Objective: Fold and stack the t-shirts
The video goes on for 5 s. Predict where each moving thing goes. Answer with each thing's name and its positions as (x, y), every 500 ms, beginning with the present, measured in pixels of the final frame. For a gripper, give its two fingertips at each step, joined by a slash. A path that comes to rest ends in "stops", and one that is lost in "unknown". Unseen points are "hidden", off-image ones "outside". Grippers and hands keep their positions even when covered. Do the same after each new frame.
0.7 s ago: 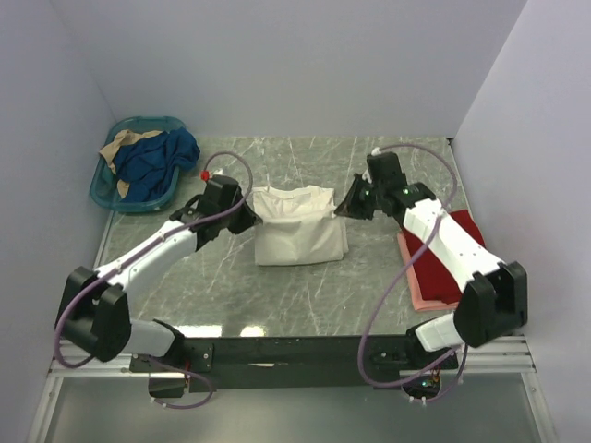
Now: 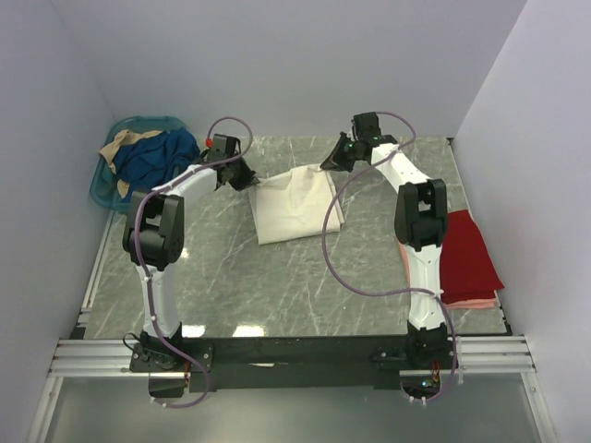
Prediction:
white t-shirt: (295, 204) (287, 201) (283, 199) (280, 200) (279, 201) (284, 204) (290, 211) (290, 229) stops
robot's left gripper: (258, 182)/(258, 182) (249, 179)/(249, 179) (245, 178)/(245, 178) (240, 183)/(240, 183) (224, 183)/(230, 177) (241, 187)/(250, 180) (268, 228)/(276, 224) (260, 245)/(268, 241) (281, 239)/(289, 236) (291, 248)/(298, 246) (291, 248)/(298, 246)
robot's right gripper: (322, 167)/(322, 167) (318, 156)/(325, 161) (304, 181)/(313, 185) (303, 196)/(312, 199) (304, 198)/(312, 201) (309, 210)/(318, 214) (315, 225)/(324, 228) (316, 245)/(327, 249) (328, 225)/(344, 232) (318, 227)/(332, 232) (320, 230)/(320, 230)

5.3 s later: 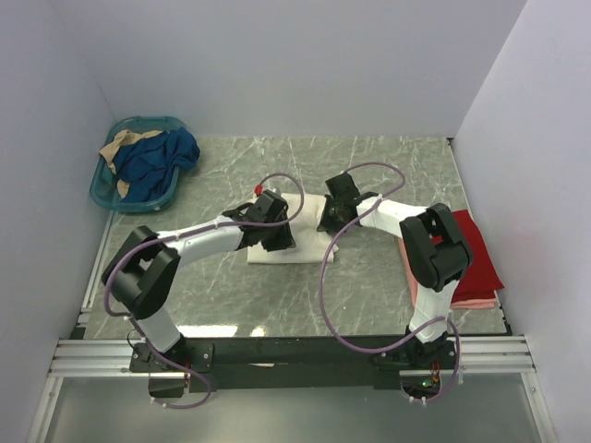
white t-shirt: (292, 229) (300, 226) (330, 210) (368, 196) (404, 200) (428, 204) (439, 205) (447, 209) (448, 232) (450, 246) (452, 245)
robot's left gripper: (286, 246)/(294, 244) (270, 226)/(278, 223) (266, 230)/(274, 227) (266, 232)/(274, 229) (269, 228)/(277, 226) (271, 225)/(279, 223) (272, 222)/(280, 220) (272, 223)/(280, 221) (280, 226)/(288, 224) (280, 226)/(289, 224) (260, 235)/(269, 232)
robot's right gripper: (322, 230)/(322, 230) (330, 228)/(330, 228) (359, 207)/(359, 207) (401, 194)/(401, 194) (435, 193)/(435, 193) (454, 195)/(454, 196) (463, 190)/(463, 190) (471, 195)/(471, 196) (461, 233)/(476, 258) (420, 223)/(441, 242) (359, 215)/(383, 226)

